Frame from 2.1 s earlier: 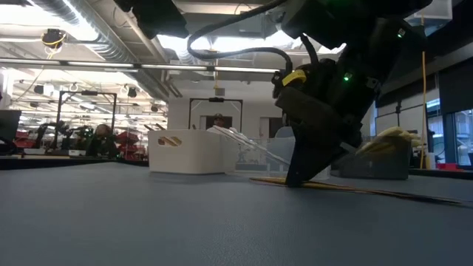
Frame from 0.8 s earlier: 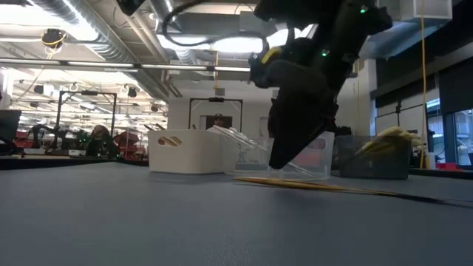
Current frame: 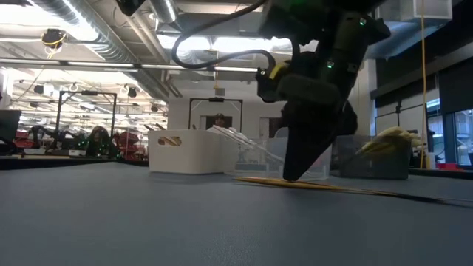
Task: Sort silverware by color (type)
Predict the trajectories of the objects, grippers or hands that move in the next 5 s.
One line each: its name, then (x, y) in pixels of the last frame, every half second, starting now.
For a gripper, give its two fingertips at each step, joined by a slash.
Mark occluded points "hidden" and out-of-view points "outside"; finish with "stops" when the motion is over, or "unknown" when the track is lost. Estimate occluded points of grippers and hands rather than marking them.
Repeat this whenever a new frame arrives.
gold knife: (307, 185) (307, 185) (307, 185) (307, 185) (307, 185) (306, 185) (303, 185) (286, 178) (254, 158) (212, 125) (178, 84)
robot's left gripper: outside outside outside outside outside outside outside outside outside outside (112, 8)/outside
robot's right gripper: (286, 180)/(292, 180) (284, 179)/(290, 180) (290, 183)/(295, 183) (285, 182)/(291, 181) (283, 193)/(289, 192) (284, 194)/(286, 194) (286, 196)/(286, 196) (269, 182)/(269, 182) (236, 157)/(237, 157) (194, 117)/(194, 117) (162, 69)/(162, 69)

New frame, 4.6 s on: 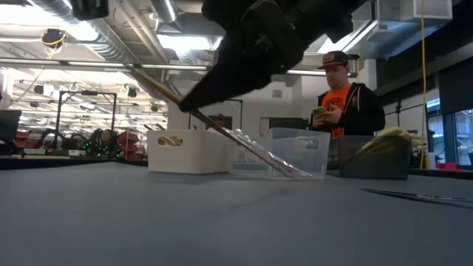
gold knife: (203, 118) (172, 75) (157, 50) (154, 42) (153, 39) (152, 37) (152, 36) stops
robot's left gripper: outside (113, 12)/outside (137, 46)/(149, 36) (163, 65)/(175, 56) (166, 66)/(178, 56) (159, 59)/(172, 49) (160, 60)/(172, 49) (167, 61)/(179, 49) (164, 60)/(176, 48) stops
robot's right gripper: (186, 108)/(186, 108) (158, 60)/(157, 60) (150, 40)/(149, 39) (148, 35)/(148, 35) (146, 29)/(146, 28) stops

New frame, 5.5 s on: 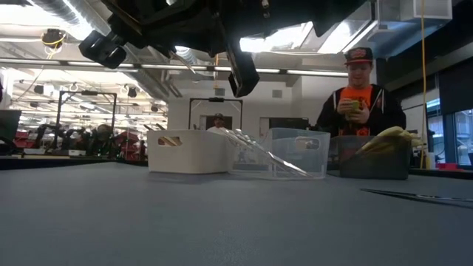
gold knife: (148, 38) (148, 38) (146, 40) (149, 40) (165, 52) (176, 70) (181, 92) (189, 117) (190, 122) (193, 128) (197, 144)
robot's left gripper: (171, 54)/(172, 52) (171, 53)/(172, 53) (170, 54)/(170, 53) (171, 54)/(171, 53) (181, 62)/(182, 61) (190, 75)/(191, 74) (191, 102)/(192, 101) (197, 127)/(198, 126) (196, 130)/(197, 129) (194, 133)/(197, 130) (194, 129)/(200, 123)
robot's right gripper: (147, 32)/(147, 31) (147, 31)/(147, 30) (148, 35)/(145, 25) (150, 42)/(144, 20) (168, 66)/(161, 46) (193, 106)/(185, 90) (187, 102)/(181, 90) stops

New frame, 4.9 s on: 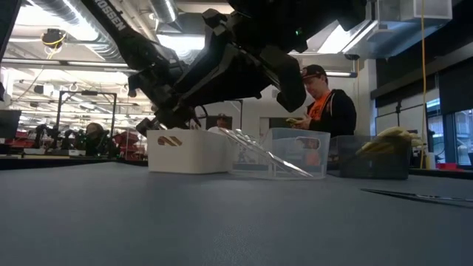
robot's left gripper: (193, 132)/(199, 126) (195, 113)/(200, 108) (193, 79)/(196, 72) (185, 45)/(186, 39) (185, 23)/(185, 18) (186, 12)/(186, 6) (194, 24)/(194, 18) (198, 29)/(198, 23) (199, 28)/(198, 22) (197, 22)/(195, 16) (196, 20)/(194, 13)
robot's right gripper: (186, 102)/(181, 91) (191, 99)/(186, 89) (236, 81)/(230, 73) (293, 63)/(288, 60) (332, 47)/(329, 51) (374, 35)/(372, 50) (405, 22)/(408, 40) outside outside outside outside

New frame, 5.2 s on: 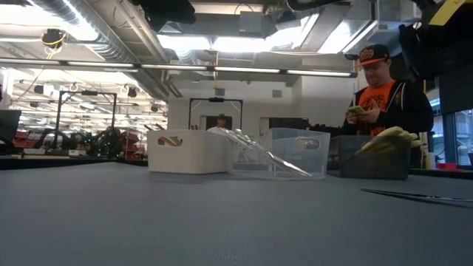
silver knife: (441, 199) (436, 199) (427, 201) (398, 185) (339, 142) (281, 99) (206, 59) (127, 19) stops
robot's left gripper: (196, 20)/(194, 13) (196, 19)/(195, 13) (196, 19)/(195, 13) (196, 19)/(195, 13) (196, 20)/(195, 13) (200, 34)/(202, 26) (201, 38)/(204, 29) (197, 30)/(201, 12) (206, 37)/(212, 17) (215, 30)/(222, 8) (214, 36)/(221, 13)
robot's right gripper: outside outside outside outside (377, 143)/(377, 143) (292, 99)/(292, 99) (222, 56)/(221, 56) (187, 23)/(187, 22) stops

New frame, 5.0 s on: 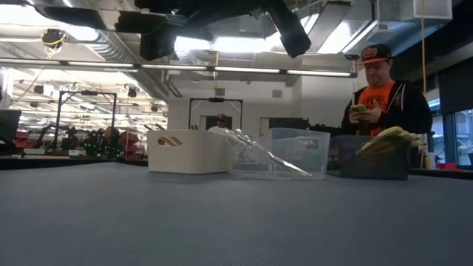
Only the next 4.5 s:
silver knife: (126, 22) (126, 28) (127, 49) (126, 49) (127, 49) (130, 49) (132, 48) (132, 47) (140, 49) (152, 53)
robot's left gripper: (214, 36)/(221, 13) (217, 34)/(222, 18) (219, 27)/(220, 22) (218, 28)/(219, 23) (218, 27)/(220, 23) (220, 31)/(221, 27) (221, 31)/(222, 27) (221, 32)/(222, 28) (221, 32)/(222, 28) (226, 43)/(228, 40)
robot's right gripper: (187, 24)/(187, 23) (188, 26)/(188, 25) (188, 26)/(188, 25) (188, 26)/(188, 25) (188, 26)/(188, 25) (190, 28)/(189, 27) (190, 28)/(190, 27) (192, 28)/(192, 27) (203, 41)/(189, 17) (242, 15)/outside

